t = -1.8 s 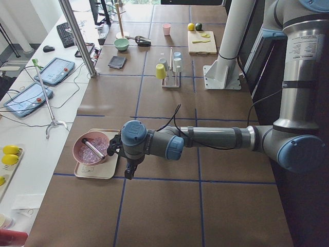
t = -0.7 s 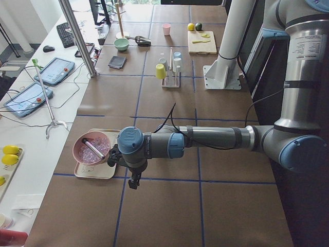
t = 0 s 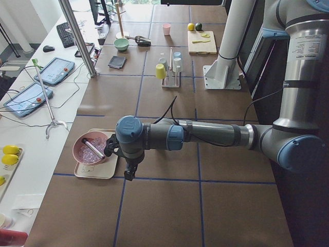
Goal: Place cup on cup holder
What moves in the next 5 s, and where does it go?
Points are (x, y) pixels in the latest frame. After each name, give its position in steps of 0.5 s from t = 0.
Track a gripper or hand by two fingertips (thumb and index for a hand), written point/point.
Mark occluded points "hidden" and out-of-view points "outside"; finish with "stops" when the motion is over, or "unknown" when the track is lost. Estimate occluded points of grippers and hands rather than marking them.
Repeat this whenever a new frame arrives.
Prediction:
robot's left gripper: (134, 177)/(141, 159) (139, 168)/(146, 150) (136, 153)/(144, 138) (135, 144)/(144, 131) (131, 145)/(138, 132) (127, 144)/(134, 131) (135, 141)/(142, 129) (143, 139)/(150, 128) (150, 143)/(157, 132) (156, 148)/(162, 136) (159, 150)/(164, 139)
robot's right gripper: (169, 7)/(169, 2) (168, 7)/(168, 3) (162, 9)/(163, 4) (159, 16)/(160, 11) (158, 22)/(159, 18) (159, 26)/(160, 22) (162, 29)/(163, 25) (164, 31)/(165, 27) (165, 33)/(166, 29) stops

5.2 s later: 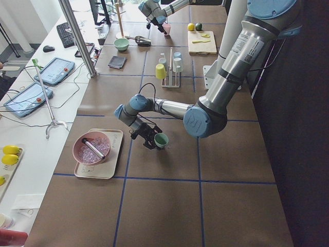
green cup: (160, 140) (156, 132) (151, 119) (147, 94) (147, 76) (151, 62) (155, 51) (164, 46) (174, 53) (175, 55) (175, 57)
pink cup: (167, 29) (163, 25) (160, 22) (159, 23) (156, 24) (152, 26) (149, 29) (149, 32) (153, 35) (154, 39) (155, 43)
robot's left gripper: (160, 150)/(166, 140) (161, 145)/(165, 137) (149, 131)/(154, 123) (141, 103)/(148, 96) (138, 78)/(146, 72) (141, 63)/(149, 59) (149, 49)/(157, 46) (163, 46)/(171, 43) (169, 53)/(177, 50) (170, 52)/(178, 49) (170, 55)/(177, 53)
robot's right gripper: (167, 34)/(168, 31) (163, 31)/(163, 29) (159, 27)/(158, 25) (160, 27)/(156, 26) (159, 29)/(154, 28) (155, 31)/(149, 31) (152, 33)/(145, 32) (153, 36)/(146, 35) (156, 39)/(148, 37) (156, 37)/(148, 36) (157, 43)/(148, 42)

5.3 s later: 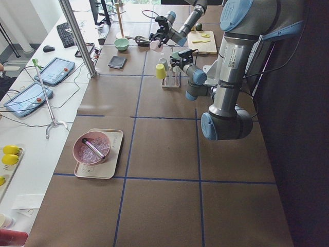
green cup: (176, 58) (176, 62) (177, 67) (178, 71) hidden hidden hidden (177, 71) stops
pink cup: (156, 45) (158, 47) (160, 49) (162, 51) hidden hidden hidden hidden hidden (163, 57) (163, 57)
robot's left gripper: (171, 57)/(179, 54) (173, 59)/(181, 56) (172, 60)/(180, 57) (171, 61)/(181, 57) (171, 60)/(182, 56) (167, 54)/(179, 49) (154, 55)/(165, 52) (137, 67)/(149, 64) (124, 87)/(136, 81) (124, 109)/(133, 99) (136, 142)/(140, 128)
robot's right gripper: (159, 48)/(151, 47) (163, 53)/(155, 52) (165, 53)/(156, 52) (165, 53)/(157, 52) (165, 53)/(157, 52) (168, 54)/(159, 53) (169, 53)/(158, 52) (161, 48)/(150, 46) (149, 47)/(139, 44) (143, 47)/(135, 43) (144, 47)/(138, 41)

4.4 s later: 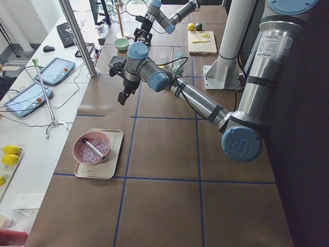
human hand: outside outside (6, 66)/(4, 72) (17, 67)/(15, 72) (24, 68)/(22, 71) stops
robot's left gripper: (123, 105)/(132, 94) (134, 135)/(139, 122) (137, 162)/(140, 146) (142, 180)/(144, 161) (147, 183)/(147, 164) (146, 187)/(149, 167) (144, 189)/(147, 169) (143, 189)/(147, 169) (143, 188)/(147, 169) (143, 188)/(146, 168) (142, 185)/(146, 166)
robot's right gripper: (143, 48)/(135, 44) (143, 47)/(137, 42) (146, 45)/(142, 39) (148, 37)/(145, 32) (147, 16)/(148, 12) (160, 6)/(162, 2) (171, 4)/(171, 0) (171, 4)/outside stops

